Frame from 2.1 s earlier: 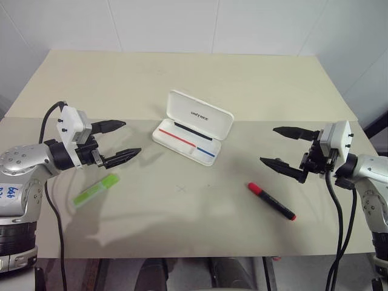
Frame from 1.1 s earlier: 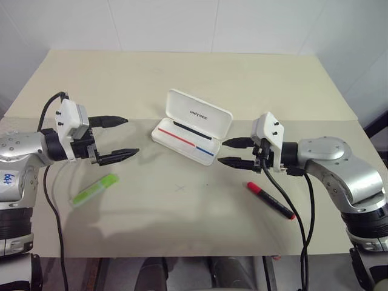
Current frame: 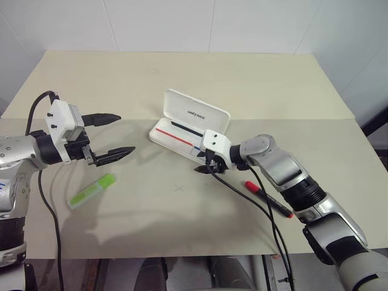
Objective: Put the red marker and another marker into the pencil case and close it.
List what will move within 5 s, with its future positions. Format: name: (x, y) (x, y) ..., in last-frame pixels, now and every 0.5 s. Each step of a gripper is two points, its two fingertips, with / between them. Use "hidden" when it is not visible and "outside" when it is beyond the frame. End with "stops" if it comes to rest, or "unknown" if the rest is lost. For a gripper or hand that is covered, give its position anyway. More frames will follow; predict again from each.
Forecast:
white pencil case: (192, 128) (181, 130) (196, 153) (194, 165) (190, 165) (191, 165) (194, 165) (194, 165) (192, 166) (189, 167) (189, 167)
red-capped black marker: (271, 201) (267, 198) (267, 198) (267, 198) (267, 198) (268, 198) (270, 199) (270, 199) (264, 187) (255, 167) (206, 170)
left gripper: (121, 118)/(135, 147) (120, 117)/(135, 147) (125, 117)/(139, 146) (128, 121)/(141, 150) (128, 121)/(141, 150) (133, 124)/(144, 154) (156, 142)/(159, 176) (163, 149)/(162, 184) (155, 147)/(156, 182) (144, 146)/(147, 180) (126, 149)/(135, 180)
right gripper: (196, 156)/(194, 170) (197, 161)/(196, 167) (218, 182)/(218, 187) (219, 194)/(219, 198) (215, 192)/(217, 198) (224, 177)/(226, 195) (264, 166)/(258, 190) (276, 193)/(269, 207) (267, 188)/(263, 195) (258, 163)/(255, 171) (204, 168)/(204, 173)

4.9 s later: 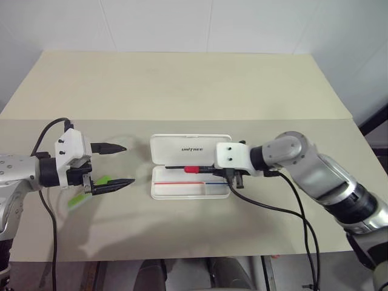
red-capped black marker: (210, 170) (196, 172) (190, 173) (190, 175) (189, 176) (189, 176) (190, 172) (192, 176) (196, 175) stops
green highlighter: (88, 193) (88, 193) (88, 193) (88, 193) (88, 193) (88, 193) (95, 191) (116, 174) (164, 178) (177, 182) (180, 185)
left gripper: (127, 149)/(135, 180) (123, 148)/(134, 179) (115, 152)/(127, 182) (102, 163)/(114, 191) (82, 176)/(97, 201) (79, 188)/(94, 212) (85, 193)/(92, 203) (106, 172)/(110, 184) (155, 173)/(155, 187) (169, 177)/(168, 190) (173, 179)/(171, 192)
right gripper: (208, 168)/(208, 173) (193, 170)/(193, 175) (194, 160)/(194, 173) (204, 143)/(202, 167) (218, 127)/(215, 160) (223, 129)/(219, 167) (228, 132)/(222, 171) (234, 132)/(227, 166) (250, 150)/(241, 179) (258, 151)/(246, 180) (260, 150)/(247, 179)

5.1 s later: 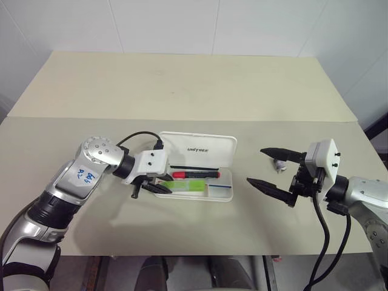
small grey figurine eraser: (279, 164) (279, 164) (279, 164) (279, 164) (275, 164) (257, 172) (234, 182) (221, 189) stops
left gripper: (173, 179)/(172, 192) (181, 167)/(176, 196) (186, 144)/(182, 176) (168, 118)/(169, 155) (161, 118)/(164, 155) (158, 129)/(162, 164) (155, 143)/(159, 175) (152, 148)/(157, 179) (153, 147)/(158, 178) (153, 143)/(158, 174) (149, 137)/(153, 160)
right gripper: (260, 150)/(247, 179) (263, 149)/(248, 176) (285, 151)/(265, 167) (285, 159)/(267, 169) (271, 158)/(267, 162) (252, 167)/(250, 172) (228, 179)/(229, 185) (215, 185)/(216, 192) (213, 177)/(214, 198) (218, 159)/(218, 190) (241, 138)/(236, 169)

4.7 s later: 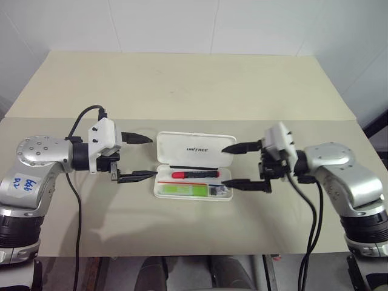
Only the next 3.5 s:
white pencil case: (196, 166) (196, 166) (196, 166) (196, 166) (195, 175) (195, 182) stops
left gripper: (153, 141)/(158, 173) (147, 135)/(150, 152) (144, 110)/(145, 116) (156, 128)/(156, 132) (171, 156)/(171, 160) (182, 175)/(182, 177) (178, 167)/(180, 173) (136, 134)/(147, 158)
right gripper: (221, 151)/(221, 182) (254, 129)/(246, 160) (252, 130)/(243, 162) (251, 129)/(242, 161) (249, 130)/(239, 161) (246, 132)/(236, 163) (249, 134)/(238, 164) (265, 131)/(255, 161)

